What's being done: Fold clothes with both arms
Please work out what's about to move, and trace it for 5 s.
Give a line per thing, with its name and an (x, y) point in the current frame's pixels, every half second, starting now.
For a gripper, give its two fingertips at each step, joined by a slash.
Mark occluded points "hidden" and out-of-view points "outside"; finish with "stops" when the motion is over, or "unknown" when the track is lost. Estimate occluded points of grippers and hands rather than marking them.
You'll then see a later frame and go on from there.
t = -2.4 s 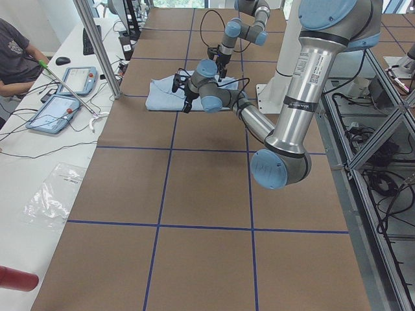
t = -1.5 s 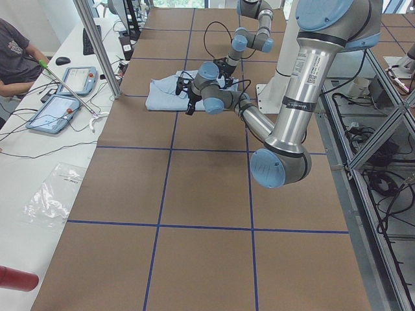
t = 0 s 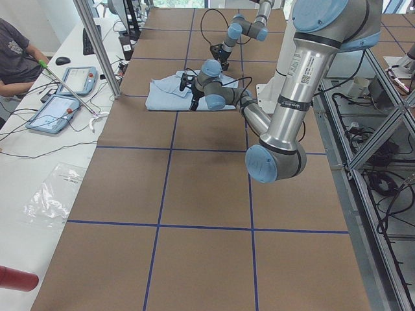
robot's right gripper: (221, 72)/(216, 63) (216, 71)/(211, 62) (208, 83)/(202, 73) (203, 91)/(198, 80) (202, 93)/(197, 82) (203, 91)/(198, 81) (203, 91)/(198, 81) (200, 86)/(195, 77) (197, 73)/(193, 64) (196, 59)/(191, 50) (189, 68)/(183, 58)

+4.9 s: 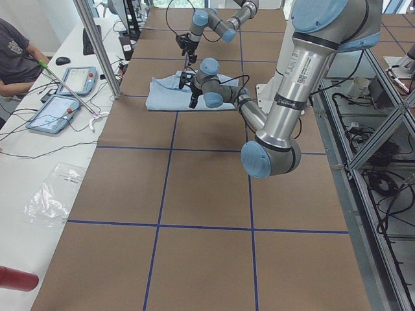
light blue shirt: (191, 93) (191, 93) (191, 93) (191, 92) (190, 87) (189, 85) stops
robot's left gripper: (190, 107)/(193, 93) (190, 108)/(193, 94) (190, 108)/(192, 94) (190, 108)/(193, 94) (190, 106)/(193, 92) (190, 104)/(193, 90) (190, 103)/(193, 89) (199, 95)/(200, 80) (200, 90)/(201, 75) (199, 85)/(201, 70) (200, 84)/(201, 68)
robot's right gripper: (189, 66)/(184, 57) (192, 79)/(186, 69) (193, 86)/(187, 76) (192, 86)/(186, 76) (187, 77)/(182, 67) (181, 58)/(176, 50) (181, 53)/(176, 46) (185, 47)/(182, 43) (193, 45)/(197, 42) (208, 57)/(215, 53) (225, 69)/(230, 63)

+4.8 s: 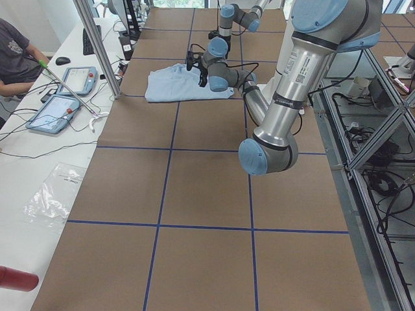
robot's left gripper: (200, 84)/(201, 68) (200, 84)/(201, 68) (200, 84)/(201, 68) (200, 84)/(201, 68) (200, 84)/(201, 68) (200, 84)/(201, 68) (200, 84)/(201, 68) (200, 84)/(201, 68) (200, 84)/(201, 68) (201, 84)/(202, 68) (218, 88)/(215, 73)
robot's right gripper: (219, 65)/(225, 60) (228, 72)/(232, 68) (227, 76)/(230, 73) (225, 75)/(228, 72) (226, 74)/(227, 72) (228, 71)/(228, 71) (229, 67)/(229, 67) (234, 64)/(234, 64) (239, 65)/(239, 65) (232, 65)/(236, 61) (221, 60)/(227, 56)

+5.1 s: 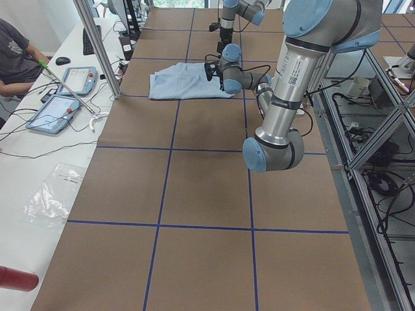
robot's left gripper: (220, 88)/(217, 74) (229, 94)/(223, 82) (229, 95)/(222, 84) (238, 95)/(231, 85) (235, 94)/(229, 84) (233, 95)/(227, 86) (233, 95)/(228, 87) (233, 95)/(228, 87) (231, 91)/(230, 90) (231, 89)/(231, 89) (232, 87)/(232, 87)
robot's right gripper: (220, 60)/(226, 55) (217, 57)/(222, 53) (215, 56)/(221, 52) (215, 55)/(220, 52) (214, 55)/(220, 51) (214, 55)/(220, 51) (214, 55)/(220, 51) (214, 55)/(220, 51) (214, 55)/(220, 51) (214, 57)/(221, 53) (223, 66)/(229, 61)

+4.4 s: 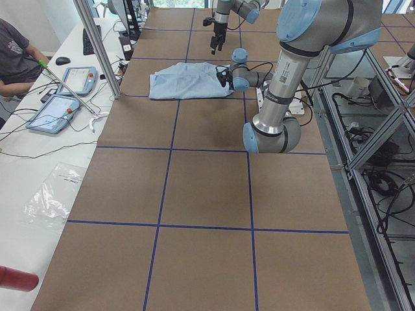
light blue shirt: (192, 82) (192, 82) (191, 82) (191, 82) (191, 82) (191, 82) (191, 82) (191, 82) (192, 82) (192, 82) (205, 84)
robot's left gripper: (231, 89)/(230, 89) (231, 88)/(231, 88) (232, 84)/(232, 84) (231, 84)/(231, 84) (231, 84)/(231, 84) (231, 84)/(231, 84) (230, 85)/(230, 85) (229, 85)/(229, 85) (229, 84)/(229, 84) (237, 79)/(237, 79) (246, 78)/(246, 78)
robot's right gripper: (214, 55)/(220, 52) (220, 63)/(227, 59) (228, 70)/(235, 65) (229, 71)/(237, 65) (230, 75)/(238, 68) (231, 76)/(238, 70) (232, 76)/(237, 71) (235, 74)/(235, 73) (235, 72)/(235, 72) (237, 67)/(237, 67) (247, 59)/(247, 59)

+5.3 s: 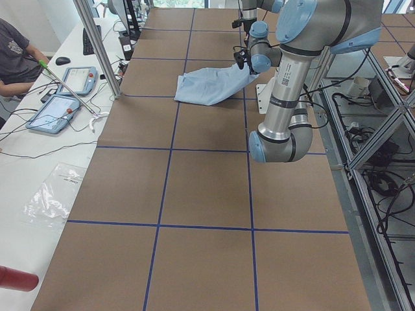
robot's left gripper: (251, 74)/(251, 74) (254, 69)/(254, 69) (228, 73)/(228, 73) (202, 83)/(202, 83) (189, 88)/(189, 88) (187, 88)/(187, 88) (186, 89)/(186, 89) (183, 97)/(178, 85) (176, 107)/(173, 93) (161, 125)/(165, 110) (159, 169)/(170, 154)
robot's right gripper: (252, 55)/(252, 55) (250, 49)/(250, 49) (228, 52)/(228, 52) (209, 60)/(209, 60) (197, 63)/(197, 63) (193, 67)/(193, 67) (191, 69)/(193, 67) (184, 67)/(191, 62) (180, 57)/(185, 51) (176, 29)/(176, 22) (187, 11)/(186, 6)

